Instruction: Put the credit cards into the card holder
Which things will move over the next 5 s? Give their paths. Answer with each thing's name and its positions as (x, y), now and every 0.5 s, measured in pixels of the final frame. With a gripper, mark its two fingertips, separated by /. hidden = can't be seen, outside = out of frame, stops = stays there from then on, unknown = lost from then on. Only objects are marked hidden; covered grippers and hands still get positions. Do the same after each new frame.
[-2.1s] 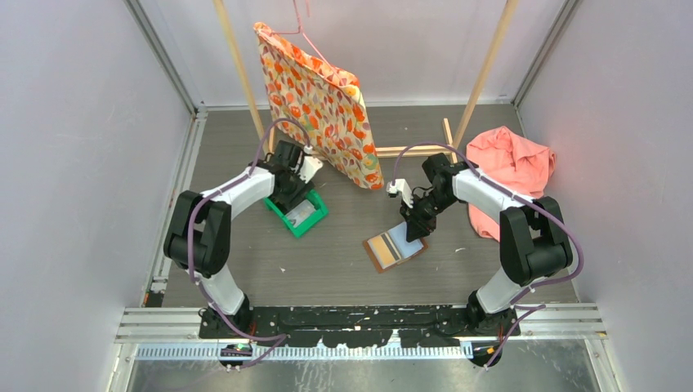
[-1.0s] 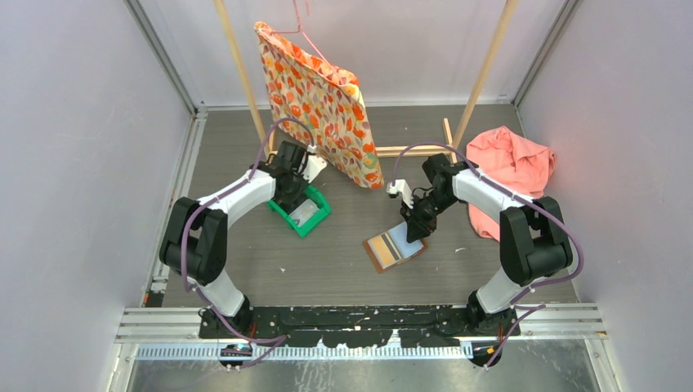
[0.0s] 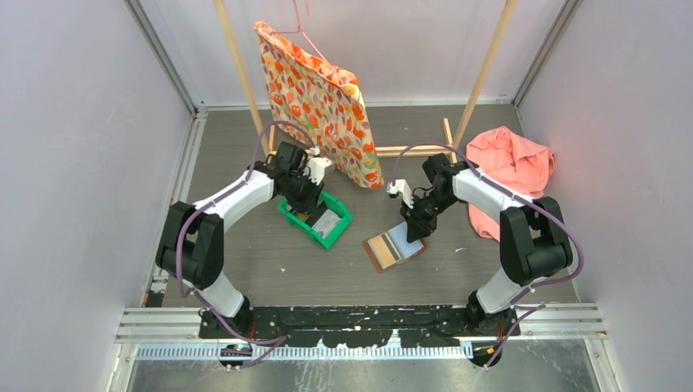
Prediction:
black credit card: (314, 213) (314, 213) (312, 211) (309, 203) (340, 219) (371, 235) (386, 247) stops
robot's left gripper: (315, 212)/(317, 214) (318, 217)/(320, 219) (314, 208)/(315, 208) (310, 204)/(310, 205) (329, 213)/(329, 213) (373, 239)/(374, 239) (388, 250)/(389, 250) stops

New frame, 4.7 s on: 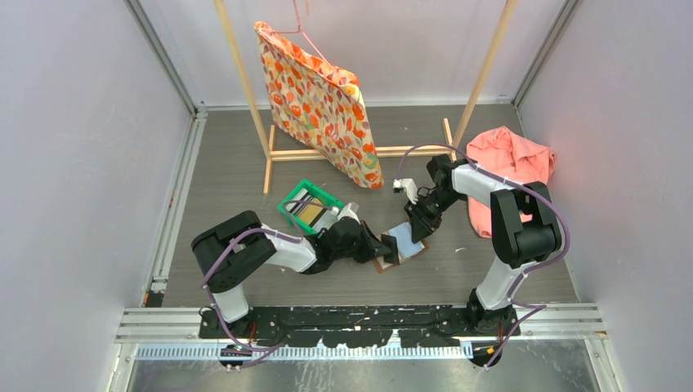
robot's left gripper: (389, 251)/(390, 250) (387, 246)/(388, 246) (391, 248)/(393, 246) (393, 249)/(396, 246) (392, 250)/(398, 245) (389, 252)/(396, 247) (385, 253)/(392, 247) (384, 253)/(391, 248) (381, 253)/(390, 248) (378, 255)/(385, 250) (374, 256)/(375, 255)
robot's right gripper: (413, 241)/(414, 239) (413, 241)/(414, 239) (413, 241)/(414, 239) (412, 241)/(414, 238) (412, 241)/(413, 239) (412, 241)/(413, 239) (410, 242)/(411, 239) (402, 238)/(403, 237) (398, 247)/(399, 246) stops

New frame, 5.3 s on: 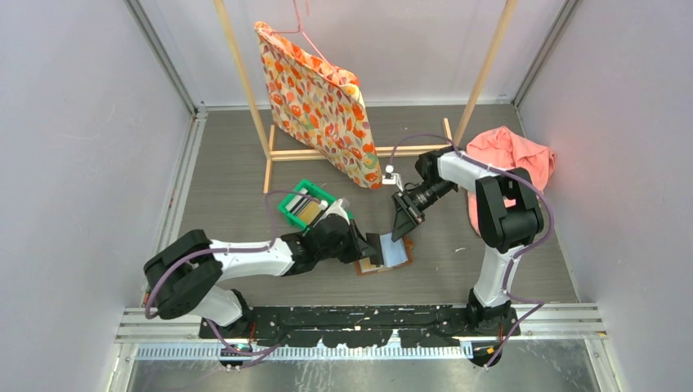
black credit card: (375, 249) (386, 243) (390, 241) (390, 241) (387, 241) (366, 244) (367, 250) (371, 256) (374, 257) stops
robot's left gripper: (374, 251)/(374, 251) (387, 243)/(387, 243) (384, 246)/(389, 246) (379, 250)/(383, 250) (383, 250)/(383, 250) (363, 262)/(364, 261) (366, 258)/(366, 258) (368, 267)/(368, 267) (370, 266)/(370, 265) stops
robot's right gripper: (393, 239)/(394, 238) (395, 236)/(393, 234) (392, 231)/(391, 231) (391, 231)/(391, 231) (393, 232)/(390, 229) (411, 222)/(415, 217) (408, 218)/(412, 215) (407, 221)/(411, 218) (404, 226)/(409, 223) (403, 240)/(408, 236) (404, 246)/(408, 243)

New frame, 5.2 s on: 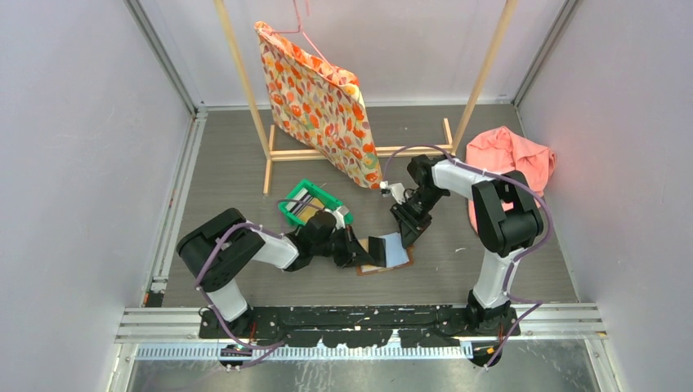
black credit card: (377, 251) (380, 251) (384, 251) (383, 252) (382, 252) (386, 253) (390, 253) (389, 253) (389, 254) (394, 255) (395, 256)
robot's left gripper: (373, 260)/(373, 260) (376, 261)/(376, 261) (382, 262)/(383, 262) (386, 263)/(392, 260) (375, 262)/(389, 259) (387, 264)/(401, 264) (379, 262)/(397, 262) (368, 258)/(377, 258) (374, 255)/(379, 255) (385, 258)/(390, 257) (383, 247)/(391, 249)

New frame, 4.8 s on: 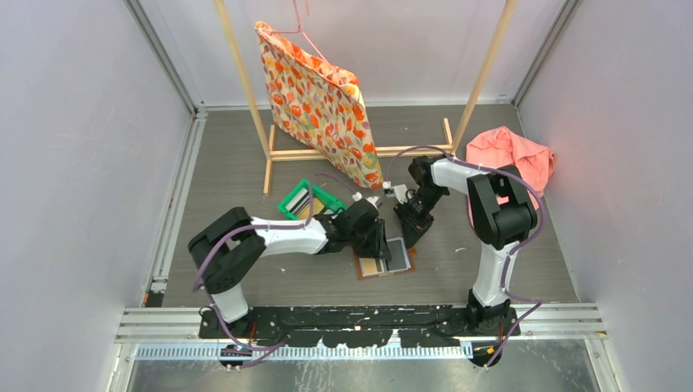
black credit card: (395, 256) (394, 256) (394, 256) (394, 256) (394, 256) (393, 256) (390, 256) (389, 256) (386, 256) (379, 257) (375, 259)
robot's left gripper: (383, 257)/(390, 257) (366, 222)/(390, 231) (373, 243)/(390, 248) (366, 252)/(383, 257) (360, 260)/(376, 263) (358, 266)/(372, 269) (362, 266)/(375, 268) (363, 266)/(376, 268) (362, 266)/(375, 268) (362, 266)/(372, 267) (358, 267)/(368, 267)
robot's right gripper: (407, 246)/(409, 245) (403, 238)/(410, 226) (394, 243)/(400, 241) (394, 245)/(402, 243) (394, 245)/(403, 244) (393, 243)/(400, 243) (390, 243)/(396, 242) (387, 241)/(393, 241) (384, 240)/(389, 241) (376, 244)/(380, 246) (371, 248)/(376, 250)

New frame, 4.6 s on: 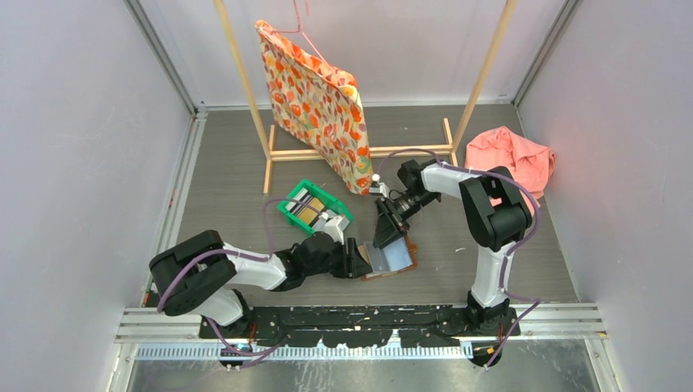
robot's left gripper: (361, 266)/(371, 267) (356, 266)/(365, 267) (320, 224)/(339, 227) (310, 197)/(330, 204) (310, 201)/(324, 209) (307, 201)/(319, 210) (308, 204)/(315, 208) (312, 204)/(313, 204) (310, 200)/(311, 200) stops
robot's right gripper: (374, 246)/(378, 247) (372, 248)/(376, 249) (388, 234)/(391, 227) (395, 218)/(400, 207) (403, 221)/(407, 215) (403, 223)/(407, 217) stops

